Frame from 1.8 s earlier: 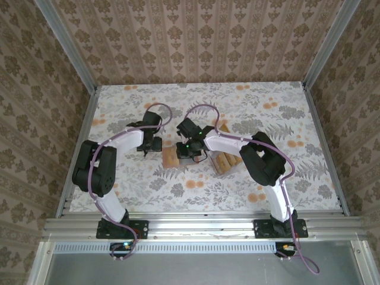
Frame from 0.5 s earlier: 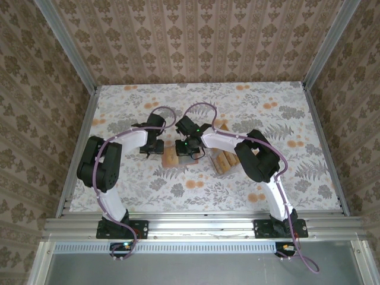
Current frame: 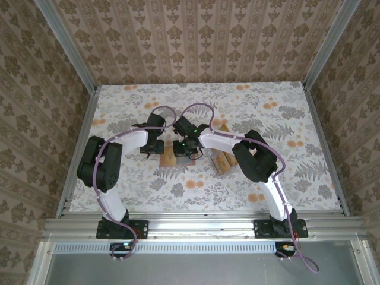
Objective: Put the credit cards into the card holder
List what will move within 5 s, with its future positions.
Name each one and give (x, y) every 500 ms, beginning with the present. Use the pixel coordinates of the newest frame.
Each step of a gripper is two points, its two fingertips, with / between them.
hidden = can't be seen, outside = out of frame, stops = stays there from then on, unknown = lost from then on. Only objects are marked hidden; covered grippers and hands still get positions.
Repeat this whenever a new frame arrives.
robot's left gripper: (148, 150)/(159, 151) (144, 147)/(156, 147) (157, 148)/(175, 150) (160, 147)/(178, 150) (160, 148)/(178, 151) (161, 148)/(179, 151) (160, 149)/(178, 151) (157, 147)/(175, 150) (144, 149)/(164, 148) (140, 159)/(159, 157) (141, 160)/(161, 157)
robot's right gripper: (177, 154)/(178, 154) (182, 150)/(188, 149) (192, 154)/(198, 153) (193, 157)/(199, 156) (193, 157)/(199, 157) (193, 158)/(199, 157) (193, 158)/(199, 157) (193, 158)/(199, 157) (191, 152)/(198, 152) (187, 151)/(194, 151) (188, 153)/(194, 153)

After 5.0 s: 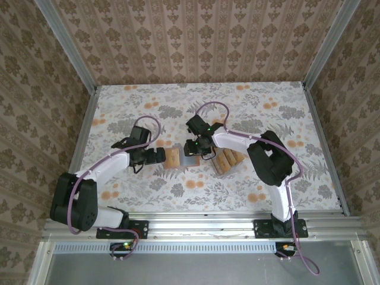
robot's left gripper: (141, 160)/(161, 157) (148, 160)/(168, 158) (156, 160)/(176, 162) (160, 159)/(180, 162) (158, 160)/(178, 163) (158, 160)/(178, 163) (156, 156)/(176, 158) (136, 156)/(157, 153) (136, 156)/(156, 152) (141, 155)/(161, 152) (147, 154)/(167, 152)
robot's right gripper: (188, 153)/(194, 153) (184, 155)/(190, 155) (183, 155)/(189, 155) (182, 155)/(188, 155) (182, 153)/(189, 153) (184, 152)/(192, 152) (178, 153)/(186, 155) (162, 148)/(170, 149) (163, 155)/(172, 156) (196, 131)/(205, 130) (209, 150)/(216, 148)

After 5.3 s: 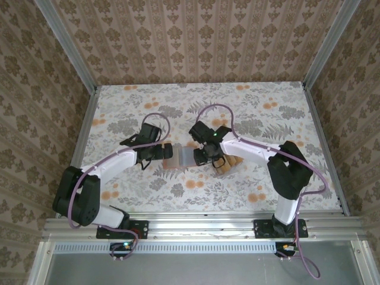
gold credit card: (217, 166) (221, 164) (229, 159) (232, 157) (232, 157) (232, 157) (231, 157) (231, 156) (215, 143) (197, 145) (192, 148)
clear rack of gold cards: (223, 151) (225, 150) (234, 145) (240, 144) stops
robot's right gripper: (200, 161)/(207, 158) (206, 163)/(213, 161) (215, 155)/(222, 154) (215, 141)/(223, 140) (225, 151)/(233, 149) (229, 153)/(235, 152) (229, 155)/(232, 154) (231, 154)/(231, 154) (216, 141)/(216, 141) (196, 147)/(196, 147) (190, 151)/(190, 151)

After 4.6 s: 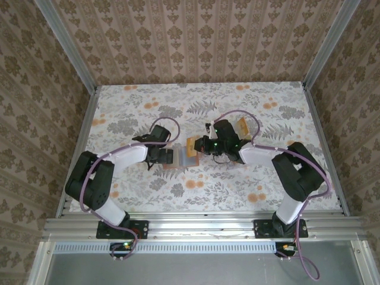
gold credit card: (194, 146) (191, 148) (189, 151) (187, 152) (186, 152) (185, 152) (185, 152) (185, 152) (184, 154) stops
robot's right gripper: (193, 146)/(193, 146) (189, 151)/(189, 151) (187, 152)/(187, 152) (186, 153)/(186, 153) (185, 153)/(185, 153) (185, 152)/(185, 152) (185, 152)/(185, 152) (185, 152)/(185, 152) (184, 154)/(184, 154) stops

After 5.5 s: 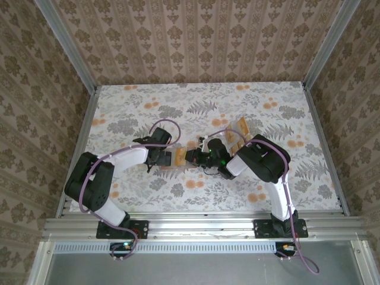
pink card holder with clear sleeves: (179, 158) (179, 158) (179, 158) (179, 158) (179, 158) (178, 158) (179, 158) (182, 158) (188, 159) stops
robot's right gripper: (183, 156)/(183, 156) (183, 157)/(183, 157) (183, 157)/(183, 157) (183, 158)/(183, 158) (182, 158)/(182, 158) (180, 158)/(180, 158) (176, 154)/(183, 157) (180, 154)/(189, 157) (183, 155)/(194, 157) (191, 156)/(195, 156) (195, 154)/(196, 154)

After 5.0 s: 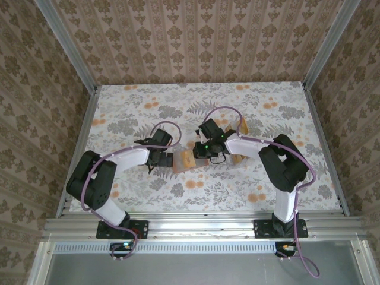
gold credit card: (188, 159) (188, 159) (185, 160) (182, 161) (179, 162) stops
robot's left gripper: (146, 160)/(167, 161) (146, 159)/(167, 161) (147, 159)/(167, 161) (147, 159)/(167, 161) (146, 159)/(166, 160) (145, 159)/(165, 159) (145, 159)/(165, 159) (140, 156)/(160, 156) (144, 159)/(165, 159) (149, 161)/(170, 162) (159, 159)/(179, 162)
robot's right gripper: (195, 154)/(196, 154) (195, 156)/(196, 156) (191, 157)/(191, 157) (185, 158)/(186, 158) (188, 154)/(188, 154) (188, 155)/(188, 155) (183, 160)/(184, 160) (189, 150)/(194, 149) (191, 152)/(197, 152) (187, 157)/(192, 157) (186, 156)/(192, 156)

